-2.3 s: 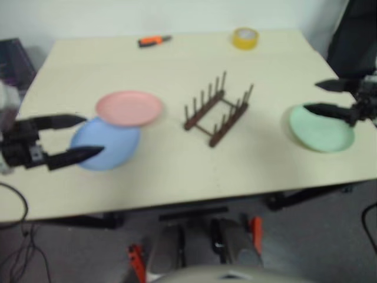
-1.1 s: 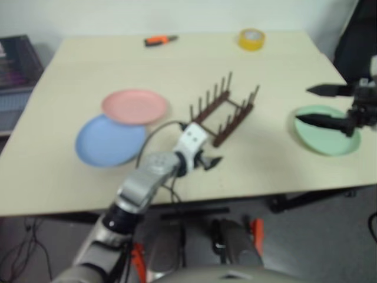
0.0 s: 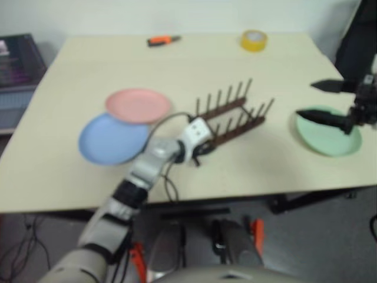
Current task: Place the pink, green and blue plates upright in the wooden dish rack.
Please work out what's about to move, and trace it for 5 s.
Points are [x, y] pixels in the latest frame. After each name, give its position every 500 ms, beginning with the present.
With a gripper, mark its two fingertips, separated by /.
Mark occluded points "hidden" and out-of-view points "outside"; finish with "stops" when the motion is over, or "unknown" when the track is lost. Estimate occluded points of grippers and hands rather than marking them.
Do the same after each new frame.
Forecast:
wooden dish rack: [230, 117] [247, 123] [249, 121] [250, 122] [251, 123] [250, 123] [250, 122] [248, 120] [246, 117] [244, 111] [242, 109]
left gripper: [216, 145]/[210, 139] [225, 150]/[222, 144] [226, 147]/[223, 141] [225, 145]/[222, 140] [223, 146]/[220, 134] [211, 156]/[209, 136] [217, 160]/[215, 149] [224, 150]/[221, 147] [220, 136]/[217, 133] [221, 128]/[218, 125] [223, 127]/[219, 124]
right gripper: [295, 112]/[310, 85] [295, 117]/[309, 90] [296, 117]/[310, 90] [295, 118]/[310, 90] [295, 118]/[310, 90] [297, 137]/[308, 115] [284, 153]/[290, 145] [269, 151]/[274, 148] [267, 140]/[271, 136] [264, 132]/[268, 128] [261, 129]/[266, 125]

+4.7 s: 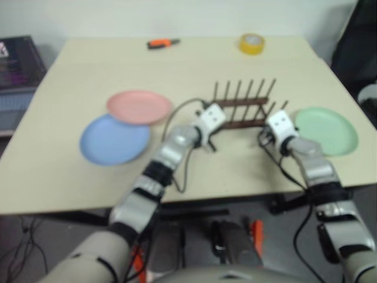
pink plate: [140, 107] [138, 108] [134, 107] [135, 106] [138, 105] [143, 103] [144, 104] [147, 79] [163, 76] [160, 70] [158, 70]
blue plate: [115, 138] [114, 139] [110, 140] [110, 139] [113, 138] [113, 138] [112, 138] [112, 138] [110, 138] [107, 139] [106, 139]
left gripper: [223, 127]/[220, 124] [222, 127]/[219, 124] [193, 118]/[182, 104] [131, 83]/[105, 72] [116, 91]/[94, 84] [126, 102]/[115, 102] [122, 94]/[117, 96] [121, 56]/[117, 58] [139, 47]/[134, 49] [137, 43]/[133, 45] [133, 32]/[113, 27]
right gripper: [262, 130]/[267, 126] [260, 129]/[265, 125] [251, 126]/[257, 112] [235, 128]/[243, 104] [223, 130]/[231, 104] [222, 132]/[231, 106] [222, 132]/[232, 106] [184, 109]/[195, 78] [172, 117]/[179, 94] [170, 107]/[175, 103] [164, 100]/[169, 96]

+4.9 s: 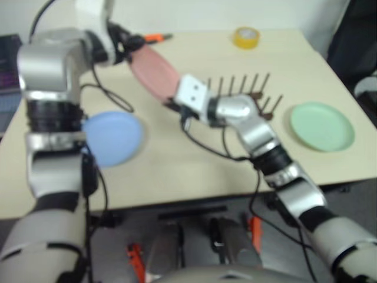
wooden dish rack: [240, 106] [240, 106] [246, 106] [242, 106] [239, 106] [239, 106] [240, 106] [242, 106] [242, 106] [242, 106] [252, 106]
pink plate: [156, 74] [163, 55] [265, 0] [281, 21] [293, 41] [289, 52] [285, 66] [281, 80] [280, 80] [281, 81] [294, 83]
green plate: [322, 127] [322, 127] [329, 131] [325, 129] [322, 127] [322, 127] [322, 127] [322, 127] [322, 127] [323, 128] [333, 133]
blue plate: [107, 139] [105, 140] [112, 137] [109, 139] [107, 140] [107, 140] [107, 140] [107, 140] [106, 140] [106, 140] [114, 136]
left gripper: [145, 40]/[128, 34] [85, 0]/[56, 0] [157, 83]/[139, 61] [184, 119]/[170, 97] [204, 148]/[194, 126] [203, 148]/[192, 125] [202, 147]/[192, 125] [197, 143]/[186, 121] [174, 127]/[160, 107] [119, 104]/[97, 88] [131, 121]/[113, 103]
right gripper: [163, 104]/[168, 100] [166, 87]/[173, 82] [266, 0]/[271, 0] [283, 22]/[288, 21] [296, 43]/[300, 41] [295, 53]/[299, 51] [291, 67]/[295, 65] [291, 70]/[297, 66] [303, 51]/[316, 33] [276, 77]/[289, 50] [291, 113]/[305, 91]

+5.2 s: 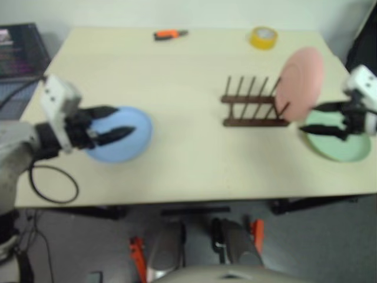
wooden dish rack: [256, 106] [246, 106] stops
pink plate: [299, 84] [286, 81] stops
green plate: [337, 135] [326, 129] [328, 130] [336, 126] [350, 60] [297, 4] [271, 24] [266, 47] [264, 58] [262, 70] [261, 78]
left gripper: [136, 128]/[120, 109] [209, 154]/[199, 133] [216, 153]/[205, 132] [220, 149]/[209, 127] [214, 138]/[201, 117] [198, 127]/[184, 106] [196, 130]/[182, 110] [195, 131]/[181, 111] [193, 132]/[179, 112] stops
right gripper: [297, 128]/[311, 108] [301, 148]/[316, 134] [300, 146]/[313, 137] [316, 134]/[322, 131] [339, 62]/[344, 60] [305, 1]/[309, 0] [279, 11]/[284, 9] [270, 39]/[274, 37] [267, 51]/[272, 49] [265, 56]/[271, 55] [267, 45]/[279, 41]

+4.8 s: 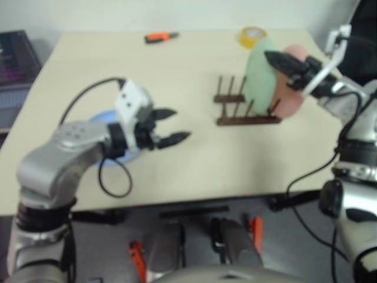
blue plate: [111, 138] [111, 138] [107, 140] [111, 138] [114, 135] [131, 123] [160, 91] [157, 89] [152, 85] [166, 37] [196, 20]
left gripper: [191, 133]/[177, 113] [191, 133]/[177, 113] [97, 109]/[74, 97] [81, 142]/[58, 140] [100, 144]/[83, 145] [102, 114]/[97, 117] [130, 78]/[126, 81] [127, 79]/[123, 82] [133, 78]/[114, 77] [90, 69]/[67, 58] [114, 103]/[94, 88]
right gripper: [263, 53]/[272, 52] [272, 34]/[288, 25] [220, 9]/[246, 0] [185, 57]/[199, 37] [184, 74]/[197, 52] [180, 112]/[188, 88] [154, 141]/[155, 118] [160, 127]/[162, 118] [157, 116]/[161, 111] [163, 60]/[169, 57] [191, 23]/[197, 21]

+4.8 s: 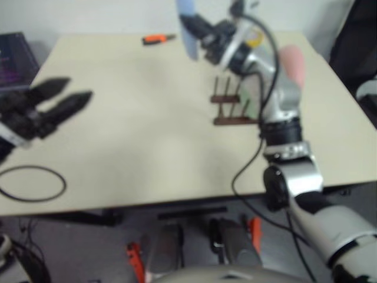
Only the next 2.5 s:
blue plate: [186, 12] [212, 32] [228, 50] [228, 67] [229, 81] [233, 81]
left gripper: [93, 92]/[71, 79] [146, 120]/[128, 101] [177, 137]/[162, 115] [175, 139]/[161, 117] [168, 135]/[153, 113] [157, 129]/[142, 106]
right gripper: [179, 16]/[186, 15] [208, 33]/[214, 31] [226, 47]/[231, 46] [226, 52]/[233, 50] [260, 45]/[274, 37] [312, 39]/[333, 21]

